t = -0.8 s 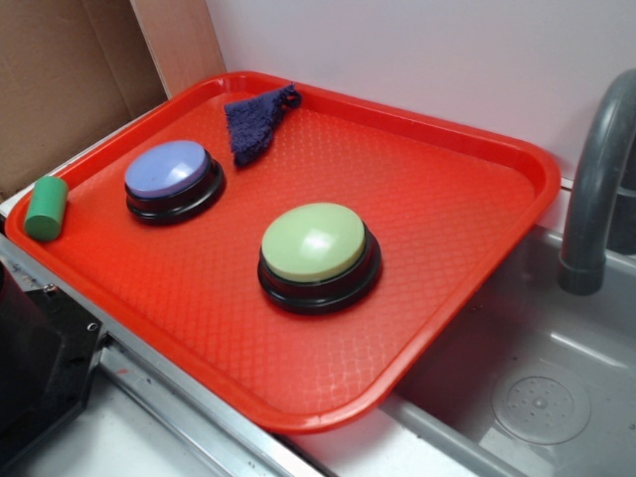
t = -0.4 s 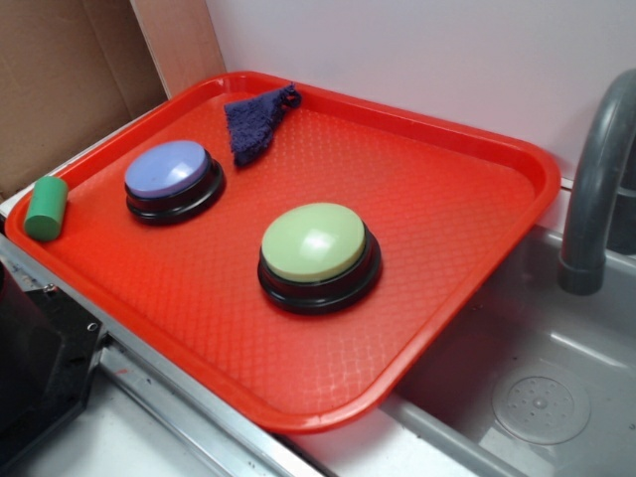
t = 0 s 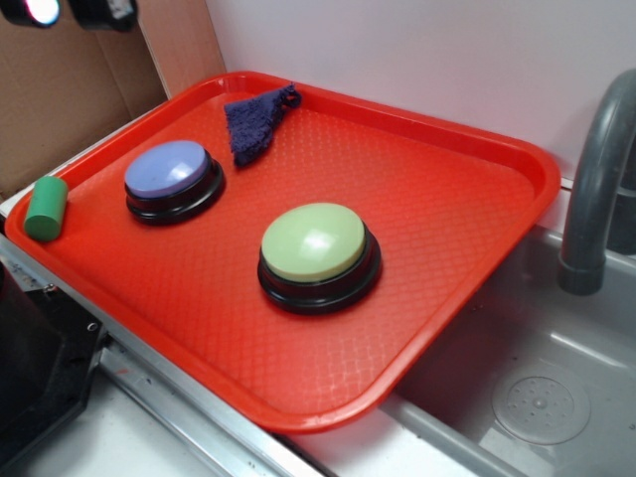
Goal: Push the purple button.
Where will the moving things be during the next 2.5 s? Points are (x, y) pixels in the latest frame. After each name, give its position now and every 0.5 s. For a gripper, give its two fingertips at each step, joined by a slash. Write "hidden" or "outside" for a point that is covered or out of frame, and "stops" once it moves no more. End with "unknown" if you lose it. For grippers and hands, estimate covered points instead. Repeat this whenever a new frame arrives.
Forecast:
robot's right gripper: (57, 30)/(118, 34) (136, 104)/(198, 112) (151, 151)/(207, 161) (131, 143)/(189, 158) (86, 81)/(151, 95) (76, 73)/(142, 87)

